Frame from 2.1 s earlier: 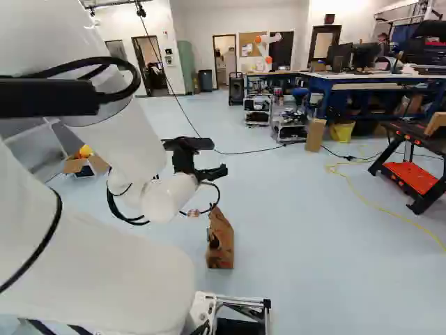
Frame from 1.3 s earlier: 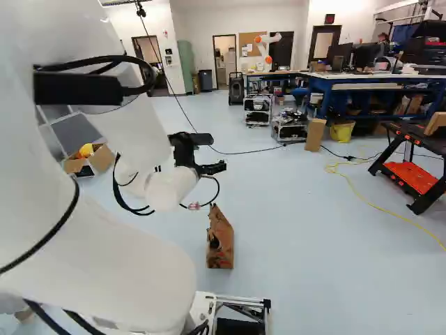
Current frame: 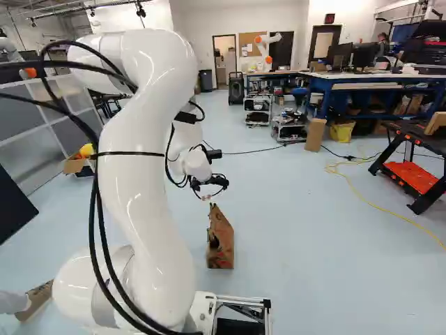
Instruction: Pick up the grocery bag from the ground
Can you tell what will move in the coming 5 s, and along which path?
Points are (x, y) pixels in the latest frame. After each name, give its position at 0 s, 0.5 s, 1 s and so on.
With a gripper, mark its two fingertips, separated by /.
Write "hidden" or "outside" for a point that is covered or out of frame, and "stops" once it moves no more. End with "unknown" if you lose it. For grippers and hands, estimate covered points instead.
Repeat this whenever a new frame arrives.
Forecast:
black robot gripper: (194, 187)/(226, 186) (197, 196)/(227, 195) (199, 205)/(227, 203) (200, 212)/(226, 211) (201, 220)/(226, 218) (203, 224)/(225, 223) (207, 226)/(222, 225) (210, 227)/(219, 227) (212, 226)/(217, 226) (212, 222)/(216, 222) (211, 219)/(216, 219)

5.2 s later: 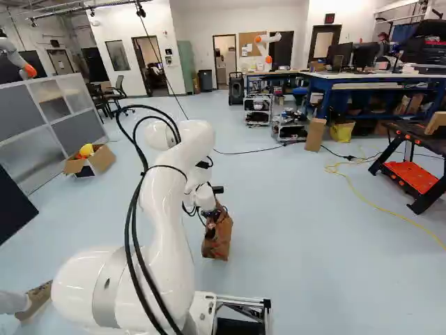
brown paper grocery bag: (217, 232) (216, 224) (215, 215) (214, 206) (213, 196) (212, 188) (211, 182) (211, 180) (211, 177) (211, 173) (211, 170)
black robot gripper: (211, 217)/(215, 217) (210, 209)/(214, 209) (208, 201)/(212, 201) (207, 191)/(211, 191) (206, 182)/(210, 182) (205, 175)/(210, 175) (204, 171)/(209, 171) stops

